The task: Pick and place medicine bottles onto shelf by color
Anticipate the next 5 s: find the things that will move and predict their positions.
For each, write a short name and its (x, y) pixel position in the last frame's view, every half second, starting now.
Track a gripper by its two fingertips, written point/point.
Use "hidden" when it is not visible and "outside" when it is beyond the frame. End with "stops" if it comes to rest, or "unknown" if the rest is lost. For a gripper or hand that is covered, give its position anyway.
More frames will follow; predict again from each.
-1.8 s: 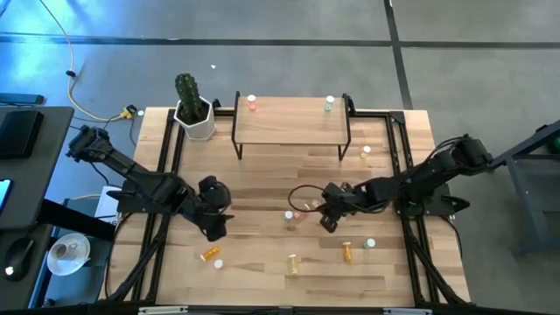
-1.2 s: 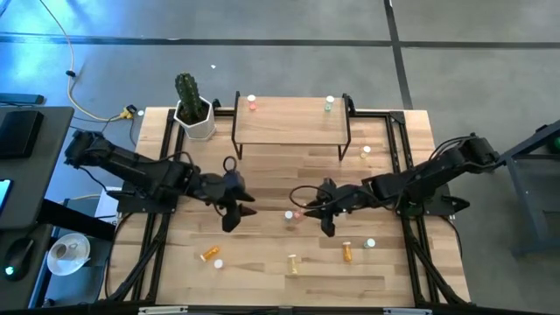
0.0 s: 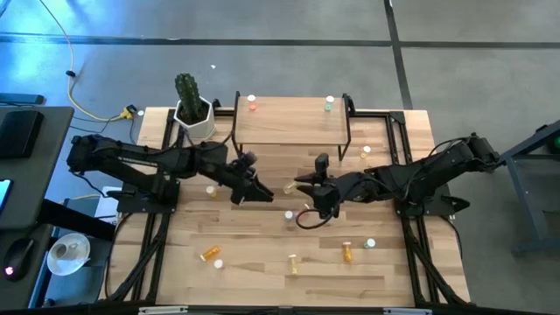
pale yellow medicine bottle: (291, 186) (293, 187) (293, 190) (291, 200) (290, 205) (289, 198) hidden hidden hidden hidden hidden
robot's left gripper: (275, 195)/(274, 199) (286, 189)/(286, 191) (288, 194)/(289, 194) (287, 202)/(289, 202) (288, 203)/(290, 203) (292, 199)/(295, 199) (293, 196)/(296, 196) stops
robot's right gripper: (295, 186)/(294, 181) (297, 185)/(297, 180) (297, 188)/(296, 183) (293, 198)/(292, 194) (294, 204)/(292, 200) (292, 192)/(291, 188) (293, 186)/(292, 182) stops

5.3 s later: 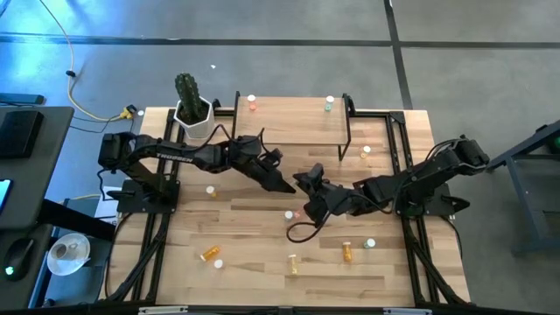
pale yellow medicine bottle: hidden hidden hidden (297, 143) (295, 133) (293, 131) (293, 130) (292, 130) (292, 129) (292, 129) (303, 104)
robot's left gripper: (295, 190)/(296, 191) (296, 178)/(297, 179) (300, 160)/(299, 163) (301, 144)/(301, 150) (296, 130)/(297, 136) (295, 129)/(297, 135) (296, 129)/(297, 135) (296, 129)/(297, 134) (296, 128)/(297, 134) (294, 128)/(297, 140) (281, 118)/(285, 130)
robot's right gripper: (295, 182)/(293, 175) (299, 175)/(298, 169) (312, 146)/(315, 136) (310, 131)/(314, 120) (305, 129)/(306, 120) (295, 131)/(297, 121) (293, 131)/(295, 122) (293, 130)/(294, 124) (293, 130)/(295, 124) (294, 130)/(295, 124) (301, 105)/(304, 99)

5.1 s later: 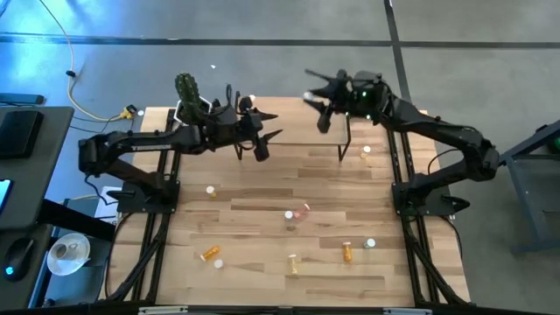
pale yellow medicine bottle: (306, 98) (312, 78) (309, 88) (306, 98) (305, 102) (305, 103) (305, 103) (305, 103) (305, 103) hidden hidden
robot's left gripper: (277, 116)/(282, 129) (252, 103)/(256, 116) (252, 113)/(255, 123) (254, 116)/(256, 126) (254, 116)/(256, 127) (254, 116)/(256, 127) (254, 116)/(256, 127) (250, 122)/(252, 132) (236, 138)/(239, 147) (216, 160)/(221, 169) (208, 172)/(215, 180)
robot's right gripper: (305, 96)/(308, 90) (309, 78)/(312, 73) (303, 93)/(305, 88) (301, 100)/(304, 96) (302, 102)/(305, 97) (302, 103)/(305, 98) (300, 101)/(305, 94) (301, 94)/(306, 87) (302, 106)/(306, 98) stops

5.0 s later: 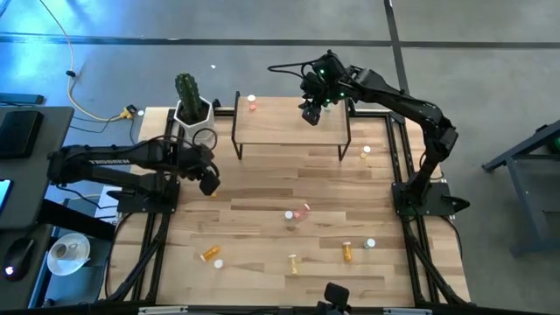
orange medicine bottle: (212, 192) hidden hidden hidden hidden hidden (251, 123) (246, 84) (252, 58) (267, 77) hidden
robot's left gripper: (208, 172)/(215, 180) (208, 180)/(216, 188) (207, 186)/(216, 192) (206, 187)/(215, 193) (208, 188)/(214, 192) (213, 186)/(217, 190) (240, 149)/(243, 155) (241, 76)/(246, 83) (243, 52)/(248, 58) (265, 74)/(268, 80) (272, 93)/(274, 99)
robot's right gripper: (299, 107)/(302, 99) (299, 107)/(302, 99) (299, 107)/(302, 99) (299, 107)/(302, 99) (299, 108)/(303, 99) (299, 107)/(303, 99) (299, 97)/(303, 88) (300, 91)/(305, 82) (306, 85)/(312, 77) stops

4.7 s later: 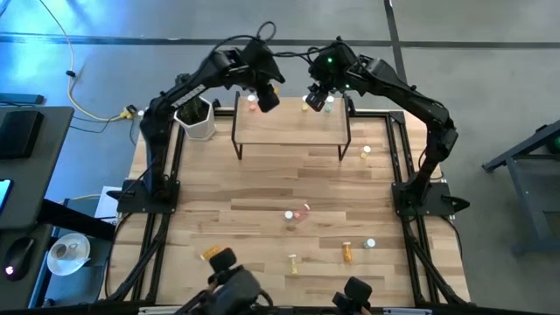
orange medicine bottle: (274, 88) hidden hidden hidden hidden hidden hidden (296, 111) (301, 112) (302, 113) hidden
robot's left gripper: (269, 85)/(272, 91) (273, 97)/(276, 103) (273, 100)/(275, 106) (274, 104)/(277, 110) (274, 104)/(276, 109) (269, 99)/(271, 105) (281, 100)/(282, 107) (290, 106)/(290, 113) (293, 105)/(294, 113) stops
robot's right gripper: (309, 88)/(314, 80) (309, 89)/(314, 80) (310, 90)/(315, 82) (310, 90)/(315, 82) (310, 91)/(315, 82) (305, 98)/(309, 89) (298, 113)/(297, 103) (299, 120)/(298, 110) stops

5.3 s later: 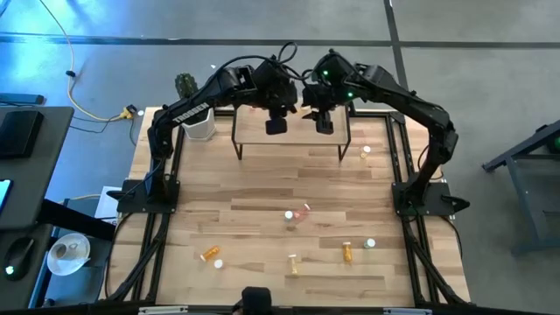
robot's left gripper: (289, 101)/(290, 108) (277, 88)/(279, 95) (279, 93)/(281, 99) (279, 98)/(281, 104) (278, 101)/(279, 107) (277, 100)/(279, 106) (277, 100)/(279, 106) (276, 97)/(278, 105) (278, 96)/(280, 104) (275, 91)/(277, 99) (275, 110)/(276, 118)
robot's right gripper: (303, 118)/(302, 108) (314, 107)/(315, 96) (315, 108)/(316, 97) (315, 108)/(316, 97) (315, 108)/(316, 98) (315, 108)/(316, 98) (315, 108)/(316, 98) (315, 108)/(316, 98) (315, 108)/(316, 98) (316, 108)/(317, 97) (326, 134)/(326, 124)

